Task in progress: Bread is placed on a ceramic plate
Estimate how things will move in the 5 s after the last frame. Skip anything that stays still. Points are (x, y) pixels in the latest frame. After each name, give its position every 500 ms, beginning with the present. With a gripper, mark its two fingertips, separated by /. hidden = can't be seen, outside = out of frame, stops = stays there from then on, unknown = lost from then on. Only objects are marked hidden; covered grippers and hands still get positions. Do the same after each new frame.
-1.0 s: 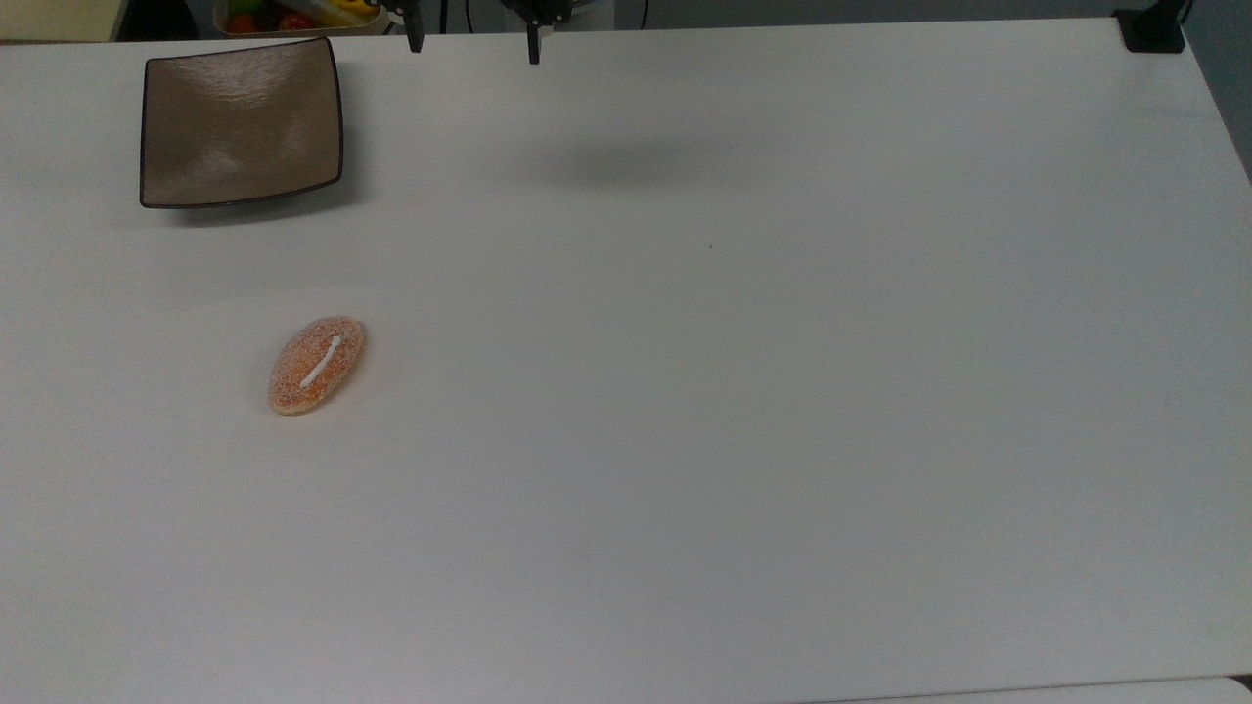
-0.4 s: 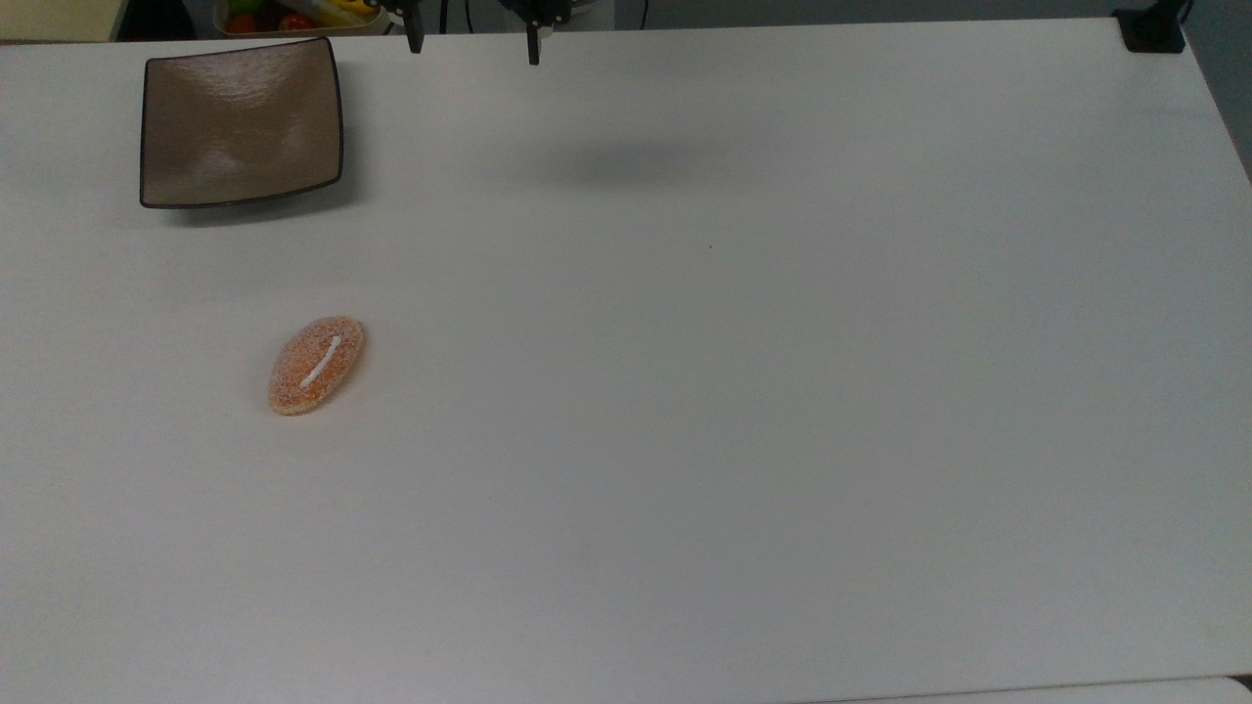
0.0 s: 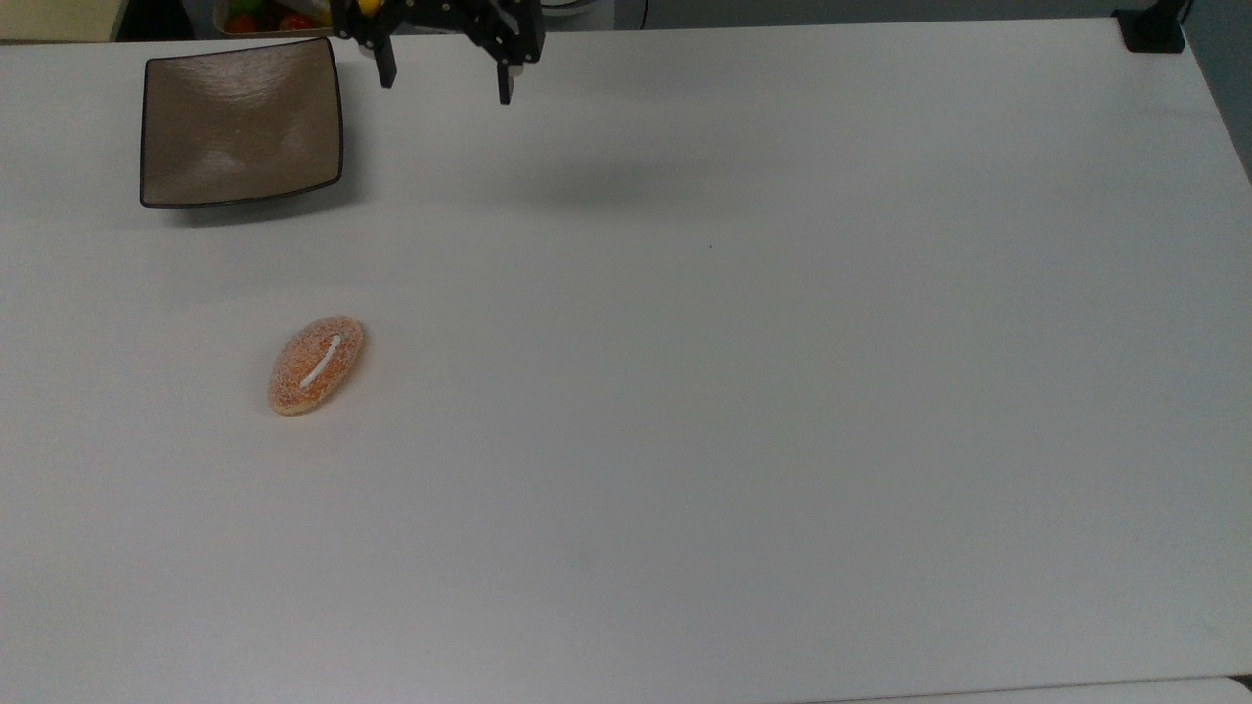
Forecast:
oval bread roll: (317, 366) (317, 366) (317, 366) (315, 365) (307, 362) (289, 369) (229, 262) (196, 136) (234, 128) (256, 139) (256, 139)
gripper: (394, 80)/(500, 94) (307, 202)/(398, 236) (277, 305)/(349, 349) (267, 328)/(334, 373) (281, 347)/(332, 380) (283, 358)/(311, 377) (217, 254)/(248, 269) (183, 123)/(215, 133) (219, 118)/(261, 129) (198, 108)/(277, 130) (183, 75)/(265, 97)

